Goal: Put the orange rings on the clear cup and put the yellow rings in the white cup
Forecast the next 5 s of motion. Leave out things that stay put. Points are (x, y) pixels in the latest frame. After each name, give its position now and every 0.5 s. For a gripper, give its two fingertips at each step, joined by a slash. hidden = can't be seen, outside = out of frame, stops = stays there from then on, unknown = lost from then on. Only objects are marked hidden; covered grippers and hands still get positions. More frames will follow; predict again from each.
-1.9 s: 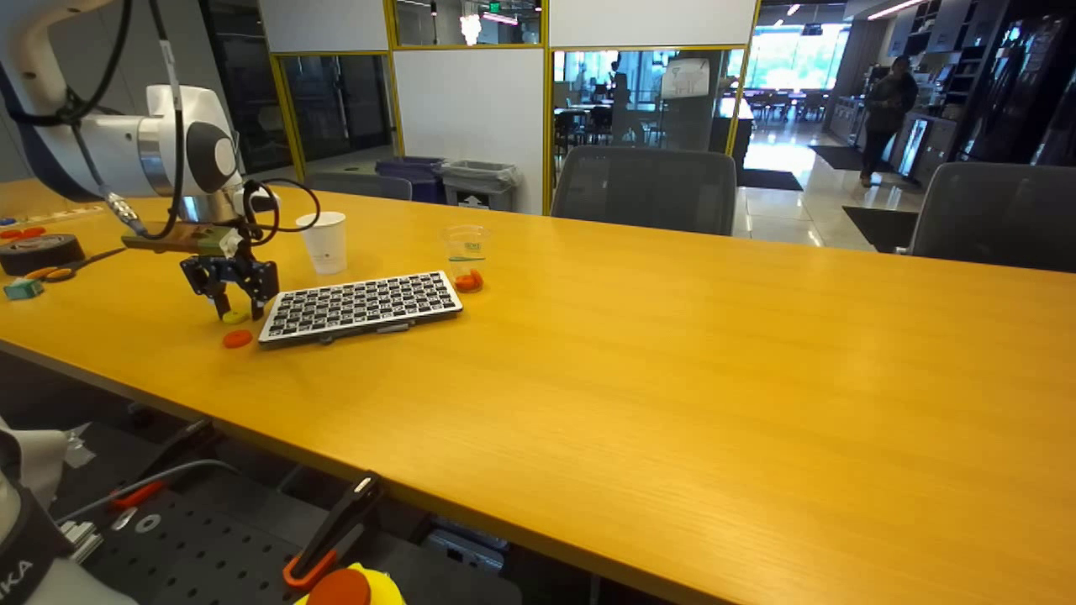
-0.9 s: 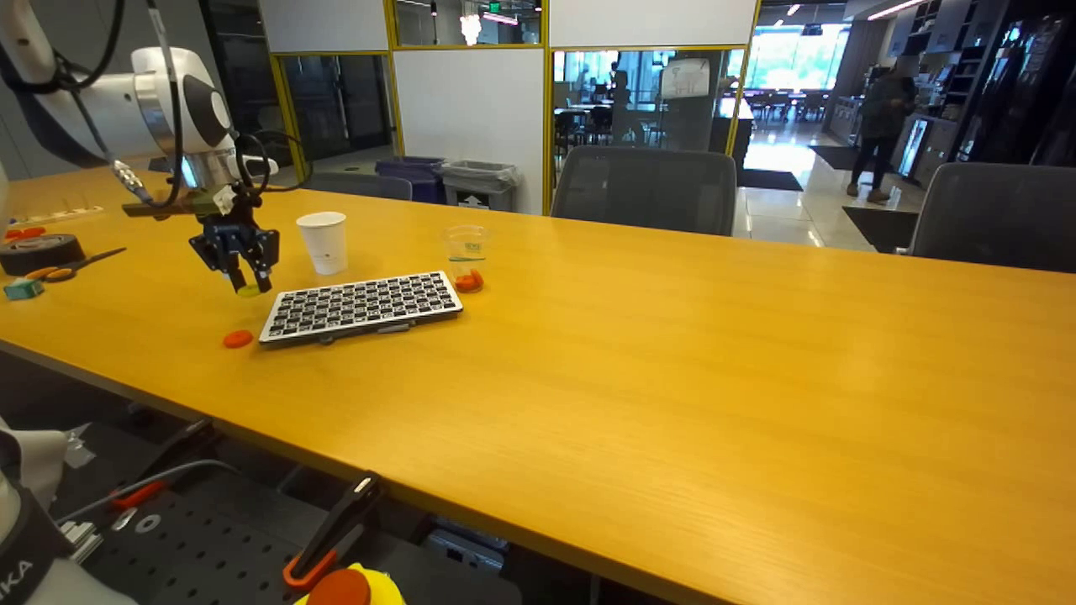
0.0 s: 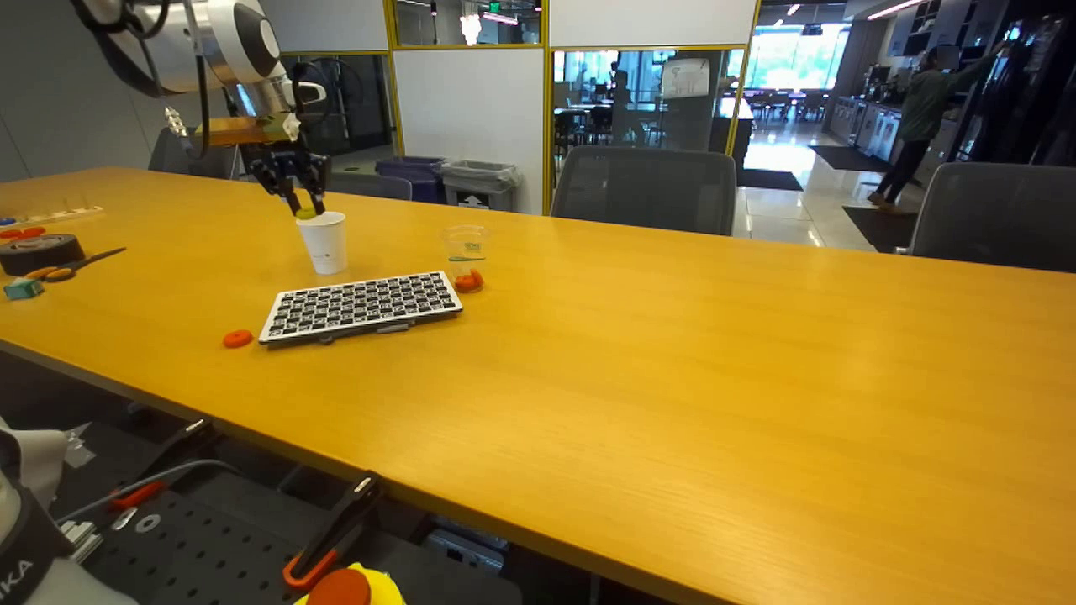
gripper: (321, 212)/(301, 213) (330, 207)/(310, 208) (330, 209)/(307, 211) (342, 203)/(298, 206) (329, 216)/(285, 222) (306, 264)/(259, 267) (296, 303)/(249, 301) (284, 322)/(242, 313) (275, 314)/(249, 300) (257, 326)/(237, 309) (248, 332)/(231, 313)

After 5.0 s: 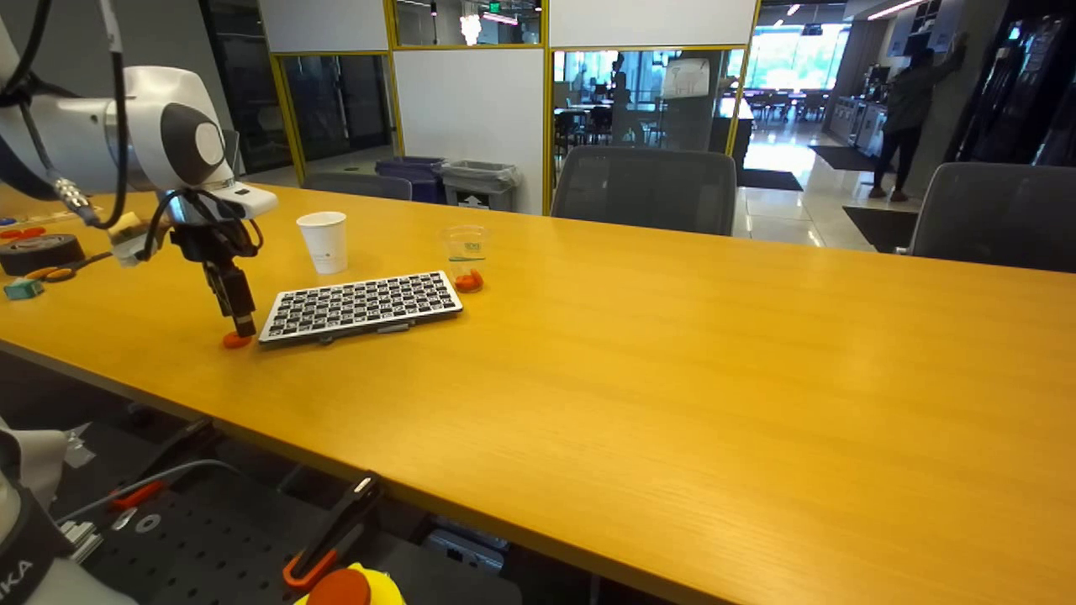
orange ring: (237, 338) (237, 338) (237, 338) (238, 338) (238, 338) (254, 312) (308, 257) (368, 228) (416, 228) (463, 227) (473, 239)
gripper: (248, 332)/(231, 313) (249, 342)/(236, 320) (249, 348)/(236, 325) (247, 350)/(234, 328) (246, 342)/(239, 331) (257, 323)/(250, 313) (313, 253)/(303, 246) (400, 223)/(386, 218) (455, 222)/(440, 218) (480, 229)/(465, 225) (492, 231)/(463, 223)

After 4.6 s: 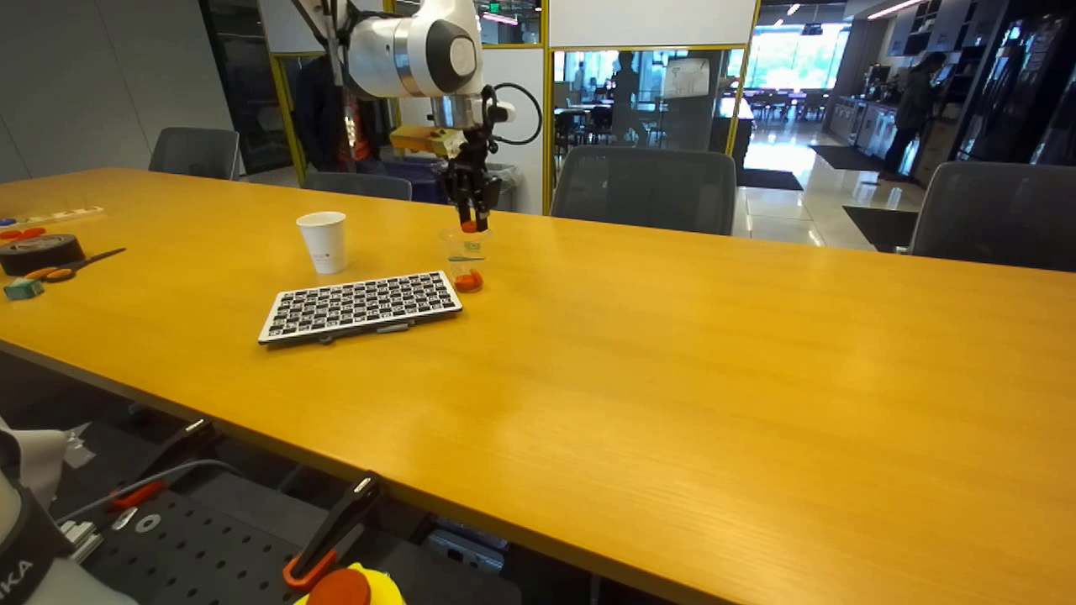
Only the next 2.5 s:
orange ring: (472, 227) (474, 242) (475, 257) (476, 271) stops
gripper: (483, 231)/(468, 227) (493, 230)/(461, 222) (463, 229)/(425, 222) (404, 238)/(355, 234) (369, 252)/(307, 247) (360, 230)/(287, 220)

